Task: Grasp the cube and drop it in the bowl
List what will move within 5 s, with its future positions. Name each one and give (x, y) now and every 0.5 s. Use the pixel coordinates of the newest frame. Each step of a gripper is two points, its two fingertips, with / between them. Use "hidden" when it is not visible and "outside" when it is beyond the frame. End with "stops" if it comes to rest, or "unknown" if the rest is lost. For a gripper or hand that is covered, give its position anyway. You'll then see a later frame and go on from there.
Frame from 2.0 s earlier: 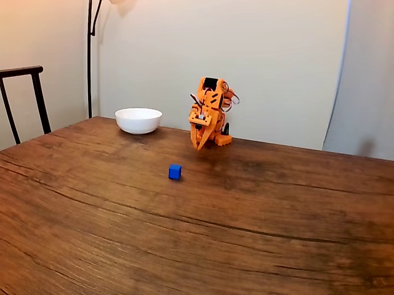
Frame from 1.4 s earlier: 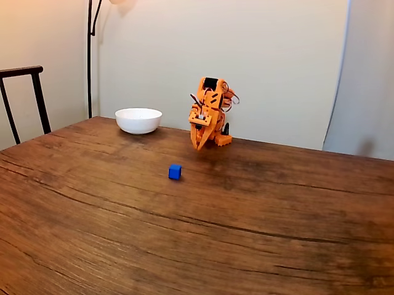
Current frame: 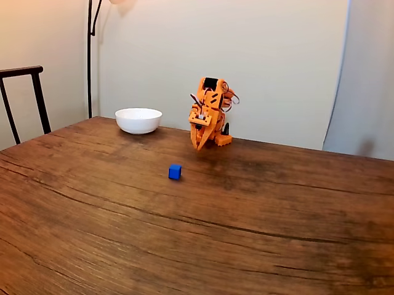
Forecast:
gripper: (196, 146)/(196, 146) (196, 146)/(196, 146) (196, 146)/(196, 146) (196, 145)/(196, 145) (196, 119)/(196, 119) (195, 72)/(195, 72) (182, 53)/(182, 53) (170, 90)/(170, 90) (171, 125)/(171, 125) (171, 144)/(168, 144) (181, 156)/(156, 151)

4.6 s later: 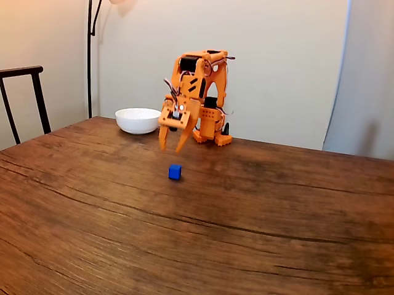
blue cube: (175, 171) (175, 171) (175, 171) (175, 171) (175, 171) (178, 172) (180, 170) (181, 151) (183, 133) (164, 106) (154, 92)
gripper: (171, 150)/(165, 149) (181, 155)/(153, 150) (187, 172)/(157, 164) (185, 174)/(154, 166) (185, 177)/(165, 172) (184, 182)/(173, 179) (183, 183)/(176, 181) (180, 170)/(174, 168) (182, 137)/(175, 136) (171, 116)/(165, 116) (136, 90)/(136, 91)

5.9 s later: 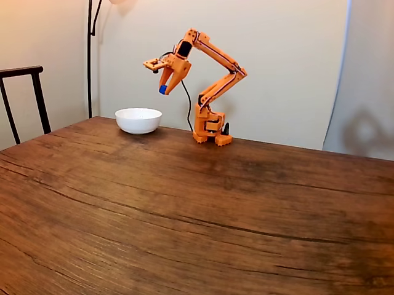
blue cube: (163, 90) (154, 96) (144, 103) hidden hidden hidden hidden hidden hidden hidden hidden
gripper: (151, 87)/(155, 89) (137, 91)/(141, 93) (131, 98)/(135, 99) (131, 105)/(145, 110) (140, 94)/(153, 99) (160, 92)/(166, 96) (184, 93)/(178, 93) (203, 103)/(203, 103) (205, 121)/(205, 121) (199, 127)/(199, 127) (196, 121)/(196, 121)

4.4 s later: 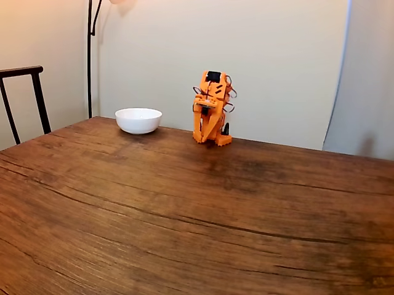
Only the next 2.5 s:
gripper: (202, 133)/(202, 133) (197, 116)/(197, 116) (199, 137)/(199, 137) (199, 143)/(199, 143) (201, 147)/(201, 147) (201, 147)/(201, 147)

